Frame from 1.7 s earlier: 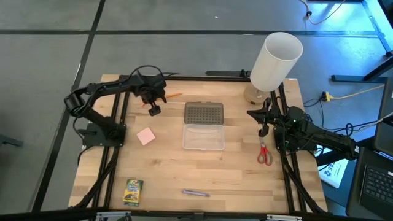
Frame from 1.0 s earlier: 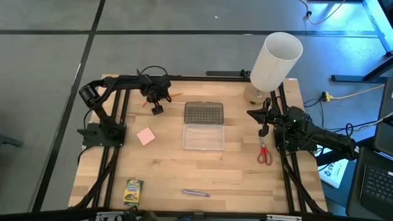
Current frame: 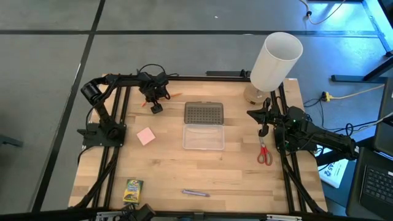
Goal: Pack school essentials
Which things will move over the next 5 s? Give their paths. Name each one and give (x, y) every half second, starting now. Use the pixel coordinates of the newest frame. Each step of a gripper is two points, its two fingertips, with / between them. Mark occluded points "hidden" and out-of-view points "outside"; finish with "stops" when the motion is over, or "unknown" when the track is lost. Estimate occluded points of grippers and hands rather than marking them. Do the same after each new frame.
orange pencil: (166, 98) (166, 98) (166, 98) (167, 98) (169, 98) (168, 95) (177, 104) (188, 116) (199, 128) stops
robot's left gripper: (152, 100)/(156, 110) (152, 103)/(154, 108) (152, 104)/(153, 106) (152, 106)/(152, 106) (157, 105)/(157, 105) (157, 103)/(157, 103) (155, 97)/(155, 98) (171, 112)/(171, 113) (189, 130)/(189, 131) (191, 133)/(191, 133) (187, 130)/(187, 131)
robot's right gripper: (247, 112)/(247, 112) (247, 112)/(247, 112) (247, 112)/(247, 112) (247, 112)/(247, 112) (250, 109)/(250, 109) (253, 104)/(253, 104) (254, 104)/(254, 104) (257, 116)/(257, 116) (259, 118)/(259, 118) stops

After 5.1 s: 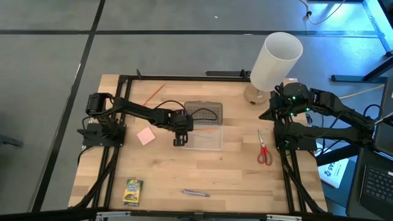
robot's left gripper: (186, 130)/(186, 130) (186, 129)/(186, 131) (187, 129)/(186, 131) (186, 128)/(186, 131) (176, 126)/(176, 130) (154, 135)/(155, 139) (146, 131)/(148, 134) (146, 132)/(148, 135) (146, 133)/(149, 136) (146, 137)/(149, 140) (141, 131)/(151, 141)
robot's right gripper: (259, 118)/(259, 118) (259, 118)/(259, 118) (259, 118)/(259, 118) (259, 118)/(259, 118) (258, 115)/(258, 115) (254, 116)/(254, 116) (248, 128)/(248, 127) stops

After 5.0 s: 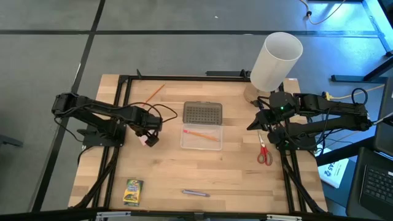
pink sticky note pad: (146, 136) (146, 136) (146, 136) (146, 136) (146, 136) (147, 136) (150, 137) (157, 136) (167, 135) (181, 134) (186, 136)
robot's left gripper: (141, 131)/(151, 141) (141, 130)/(150, 141) (141, 131)/(149, 142) (143, 131)/(150, 142) (145, 131)/(153, 142) (145, 132)/(153, 142) (148, 133)/(154, 142) (156, 133)/(162, 142) (171, 130)/(175, 140) (187, 129)/(188, 141) (192, 129)/(193, 140)

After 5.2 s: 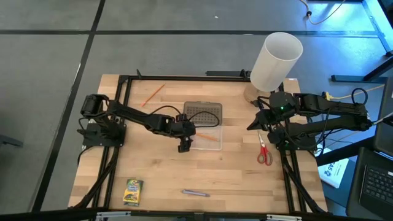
robot's left gripper: (192, 129)/(193, 140) (192, 129)/(192, 141) (191, 131)/(191, 143) (190, 132)/(191, 143) (190, 129)/(191, 144) (188, 130)/(189, 145) (184, 131)/(184, 148) (183, 129)/(184, 146) stops
robot's right gripper: (247, 130)/(247, 130) (247, 130)/(247, 130) (247, 130)/(247, 130) (247, 130)/(247, 130) (247, 130)/(247, 130) (247, 130)/(247, 130) (247, 130)/(247, 130) (243, 128)/(243, 128) (254, 145)/(254, 145) (266, 155)/(266, 155) (265, 157)/(265, 157)

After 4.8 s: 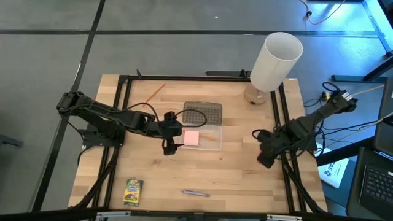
red-handled scissors: (263, 150) (263, 150) (263, 150) (263, 150) (263, 150) (263, 150) (261, 149) (259, 148) (255, 147) (249, 144) (242, 140)
robot's right gripper: (266, 156)/(266, 156) (264, 160)/(266, 158) (258, 162)/(262, 157) (258, 162)/(262, 158) (256, 163)/(261, 159) (258, 162)/(260, 160) (258, 160)/(259, 160) (257, 161)/(257, 160) (251, 159)/(251, 159) (250, 160)/(251, 160) (245, 159)/(245, 159)

